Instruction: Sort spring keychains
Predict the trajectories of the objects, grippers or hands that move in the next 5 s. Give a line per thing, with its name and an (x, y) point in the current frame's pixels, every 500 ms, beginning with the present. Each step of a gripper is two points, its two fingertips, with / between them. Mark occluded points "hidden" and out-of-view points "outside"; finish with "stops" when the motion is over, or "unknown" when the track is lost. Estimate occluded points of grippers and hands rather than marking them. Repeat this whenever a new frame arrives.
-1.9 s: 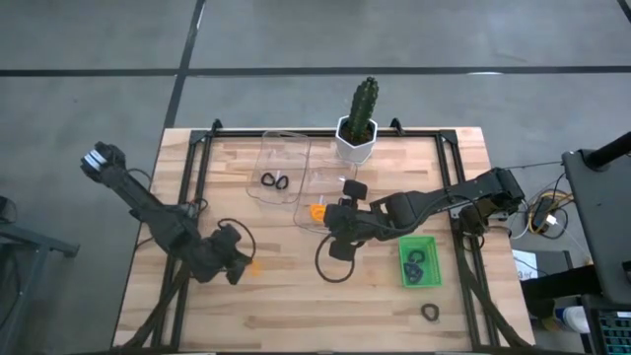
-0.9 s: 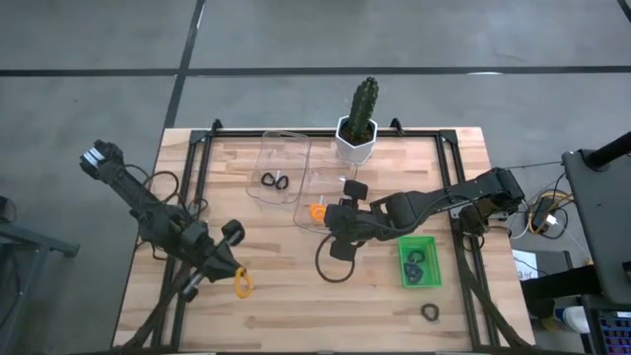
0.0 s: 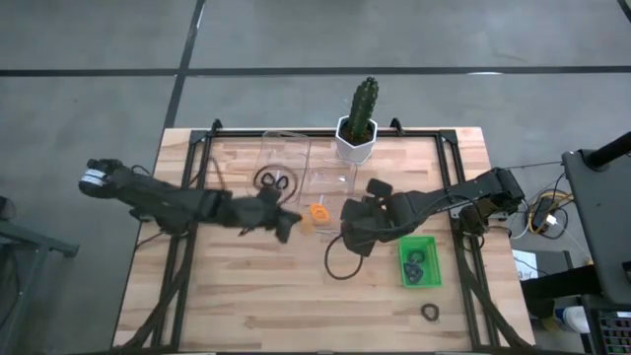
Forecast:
orange spring keychain: (305, 223) (318, 190) (328, 196) (323, 203) stops
robot's left gripper: (301, 217)/(301, 217) (314, 183)/(314, 183) (326, 188)/(326, 188) (322, 194)/(322, 194) (321, 193)/(322, 193) (321, 190)/(322, 191) (321, 189)/(322, 189) (322, 191)/(324, 192) (323, 192)/(328, 195) (321, 178)/(325, 181) (307, 173)/(312, 176)
robot's right gripper: (353, 217)/(356, 209) (372, 214)/(375, 207) (386, 228)/(387, 220) (388, 231)/(388, 223) (388, 232)/(388, 225) (388, 231)/(388, 225) (388, 231)/(388, 225) (388, 231)/(388, 226) (395, 239)/(395, 234) (423, 284)/(424, 279) (439, 317)/(441, 314)

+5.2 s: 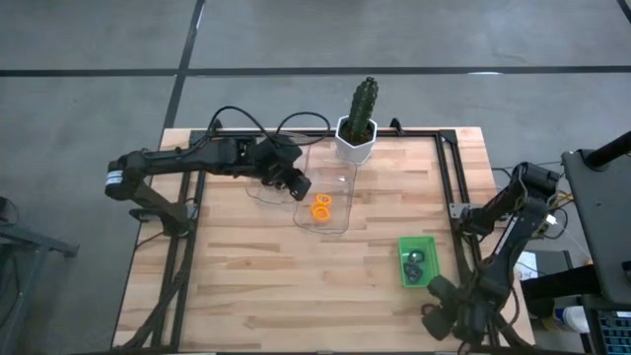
black spring keychain: (430, 312) (430, 312) hidden hidden hidden hidden hidden (387, 297) (381, 281) (363, 250) (358, 226)
robot's left gripper: (304, 175)/(308, 179) (301, 177)/(305, 181) (300, 177)/(304, 181) (300, 177)/(304, 181) (300, 177)/(304, 181) (300, 177)/(304, 181) (296, 179)/(300, 184) (296, 181)/(299, 186) (290, 191)/(293, 196) (301, 199)/(304, 204) (317, 210)/(318, 216)
robot's right gripper: (440, 322)/(442, 319) (432, 324)/(435, 323) (426, 319)/(429, 317) (425, 318)/(433, 315) (424, 319)/(431, 316) (427, 321)/(428, 321) (402, 334)/(402, 333) (392, 305)/(392, 305) (399, 305)/(399, 304) (361, 251)/(361, 250) (351, 215)/(352, 214)

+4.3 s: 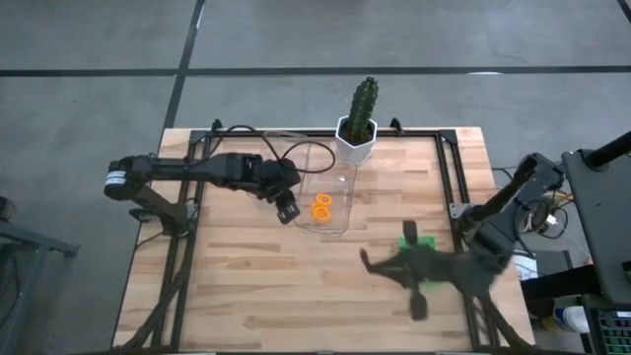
black spring keychain: (366, 259) (360, 236) (354, 212) (348, 214) (342, 231) (337, 233) (334, 232) (334, 231) (332, 227) (329, 221) (325, 215)
robot's left gripper: (292, 195)/(295, 200) (314, 209)/(315, 215) (322, 207)/(323, 213) (333, 201)/(332, 208) (333, 212)/(330, 224) (331, 221)/(327, 233) (330, 223)/(326, 235) (332, 222)/(329, 233) (335, 220)/(332, 231) (333, 225)/(333, 226) (332, 220)/(332, 221)
robot's right gripper: (375, 275)/(375, 275) (352, 224)/(352, 224) (354, 210)/(354, 209) (352, 223)/(352, 223) (348, 239)/(348, 238) (344, 242)/(344, 241) (341, 239)/(341, 239) (341, 239)/(341, 239) (339, 236)/(339, 235) stops

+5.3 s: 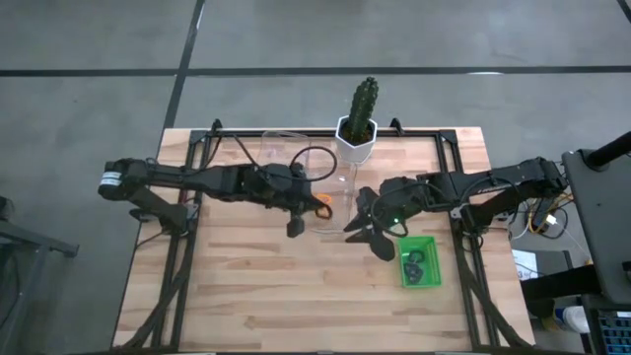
black spring keychain: (323, 211) (308, 200) (293, 189) (277, 177) stops
robot's left gripper: (324, 206)/(324, 206) (287, 168)/(287, 168) (274, 161)/(274, 162) (273, 170)/(274, 171) (279, 166)/(280, 167) (279, 166)/(280, 167) (273, 169)/(278, 174) (281, 155)/(286, 161) (262, 156)/(265, 164) (240, 165)/(240, 173) (224, 187)/(219, 197)
robot's right gripper: (346, 241)/(344, 233) (361, 249)/(360, 240) (366, 247)/(366, 237) (368, 245)/(368, 236) (368, 245)/(367, 236) (368, 246)/(367, 236) (367, 246)/(367, 236) (374, 243)/(373, 233) (398, 229)/(396, 219) (410, 225)/(408, 215) (415, 229)/(411, 219)

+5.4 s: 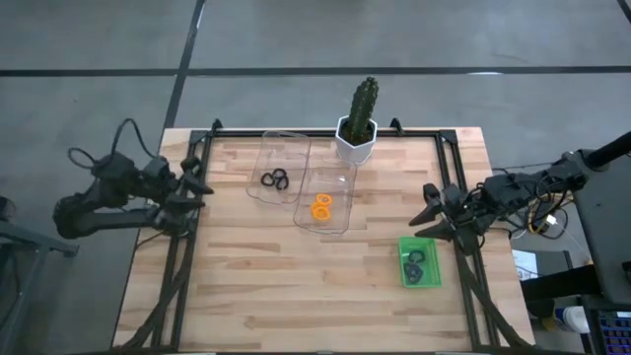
robot's left gripper: (226, 193)/(220, 203) (223, 203)/(216, 213) (235, 210)/(229, 220) (244, 210)/(240, 219) (249, 215)/(246, 224) (249, 215)/(246, 224) (250, 213)/(247, 222) (250, 212)/(247, 222) (251, 199)/(251, 209) stops
robot's right gripper: (414, 235)/(409, 227) (431, 229)/(424, 221) (440, 224)/(432, 216) (421, 220)/(417, 211) (419, 230)/(415, 220) (418, 231)/(414, 221) (412, 235)/(409, 225) (411, 236)/(408, 225) (406, 231)/(404, 221) (405, 226)/(403, 216) (405, 226)/(403, 216)

